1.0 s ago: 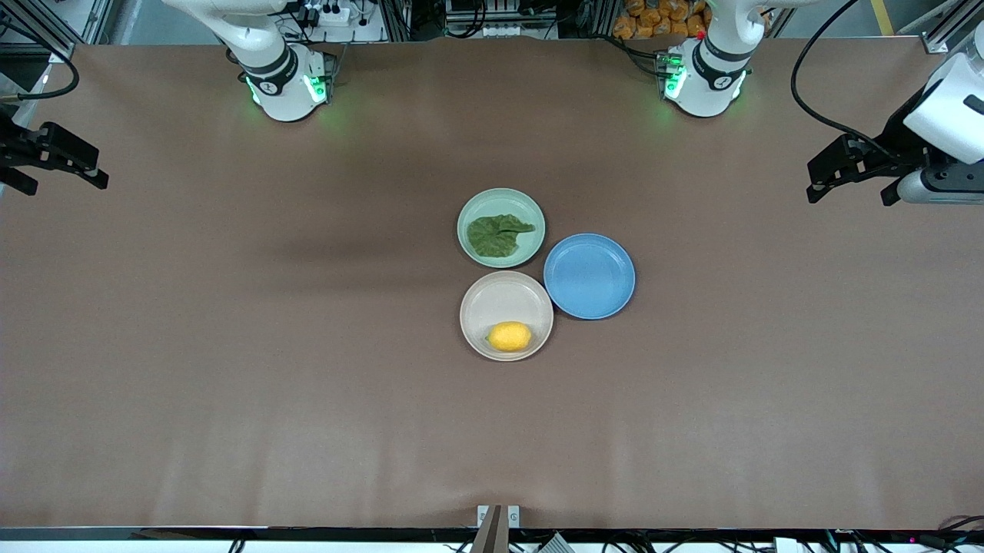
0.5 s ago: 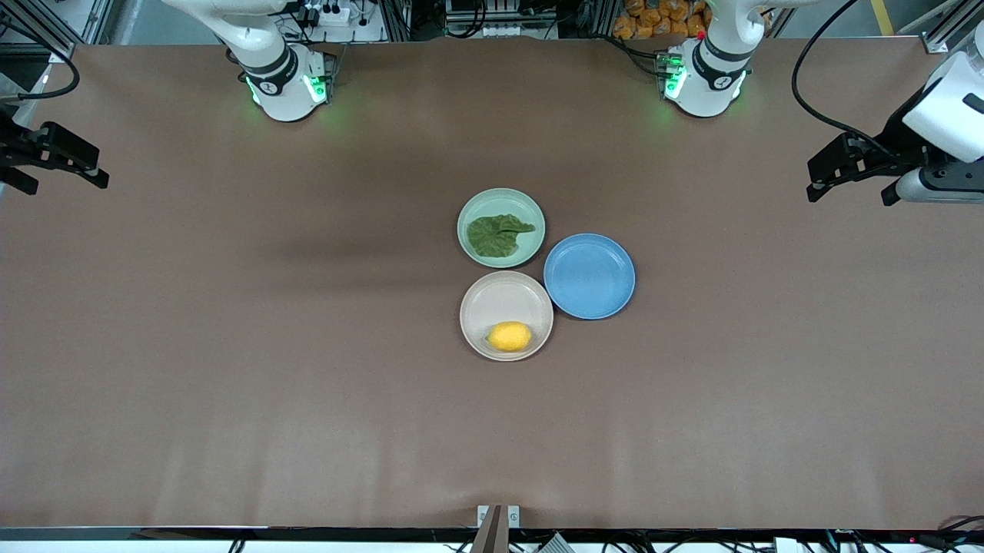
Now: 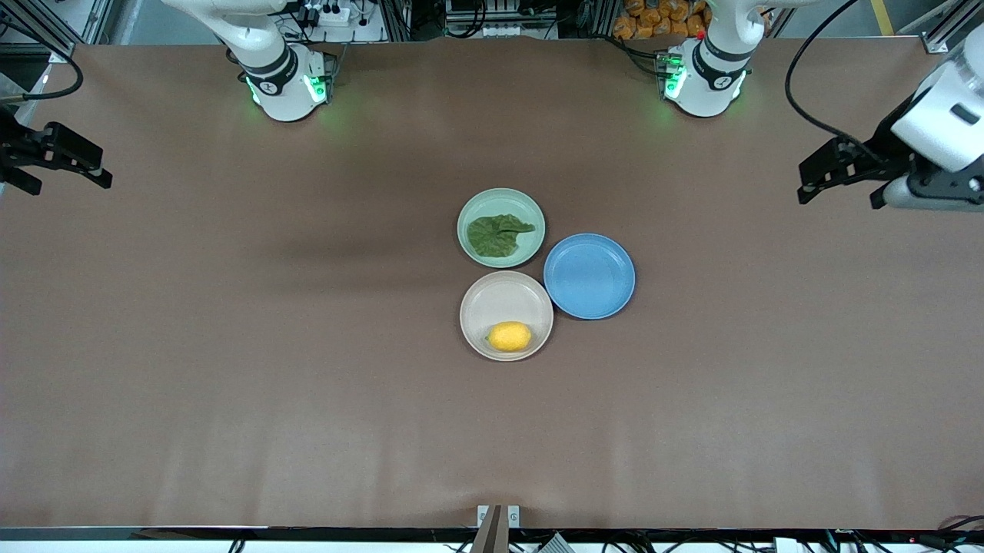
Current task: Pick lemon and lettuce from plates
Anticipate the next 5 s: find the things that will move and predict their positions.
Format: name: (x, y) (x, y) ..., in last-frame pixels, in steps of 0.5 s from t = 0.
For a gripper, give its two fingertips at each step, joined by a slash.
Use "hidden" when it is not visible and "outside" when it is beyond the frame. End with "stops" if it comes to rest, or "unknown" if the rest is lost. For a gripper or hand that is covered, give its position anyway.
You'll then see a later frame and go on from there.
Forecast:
green lettuce leaf: (498, 235) (498, 235) (498, 235) (498, 235) (498, 235) (498, 235) (498, 235) (500, 236) (504, 237) (473, 233) (373, 265)
robot's left gripper: (803, 199)/(870, 203) (714, 253)/(770, 255) (640, 311)/(688, 307) (559, 339)/(600, 324) (510, 359)/(541, 335) (500, 361)/(519, 329) (505, 355)/(518, 321) (511, 354)/(523, 319) (507, 351)/(520, 316) (506, 347)/(517, 323) (515, 352)/(527, 328)
robot's right gripper: (42, 188)/(107, 182) (117, 193)/(178, 187) (263, 207)/(317, 205) (383, 209)/(428, 216) (452, 213)/(490, 225) (480, 217)/(509, 230) (490, 226)/(514, 237) (505, 229)/(506, 229) (510, 226)/(512, 226) (479, 208)/(480, 208) (364, 247)/(366, 247)

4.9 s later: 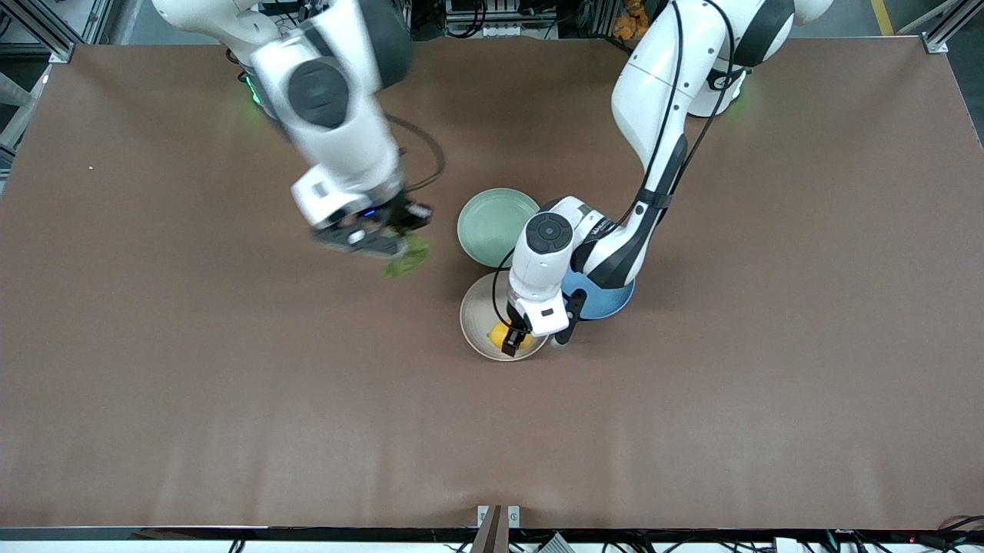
yellow lemon: (510, 336) (532, 330) (587, 325) (656, 320) (690, 314) (709, 307) (716, 306) stops
green lettuce leaf: (406, 253) (283, 297) (241, 327) (255, 339) stops
robot's left gripper: (510, 351)/(521, 327) (530, 349)/(546, 324) (581, 346)/(603, 324) (661, 340)/(686, 321) (689, 324)/(714, 311) (701, 319)/(728, 308) (704, 322)/(740, 308) (717, 303)/(756, 288) (738, 259)/(780, 243) (753, 273)/(799, 259) (796, 234)/(857, 226)
robot's right gripper: (402, 229)/(404, 230) (258, 291)/(260, 291) (223, 314)/(224, 314) (245, 330)/(247, 331) (209, 322)/(243, 323) (152, 280)/(201, 279) (80, 224)/(138, 222) (45, 201)/(106, 201) stops

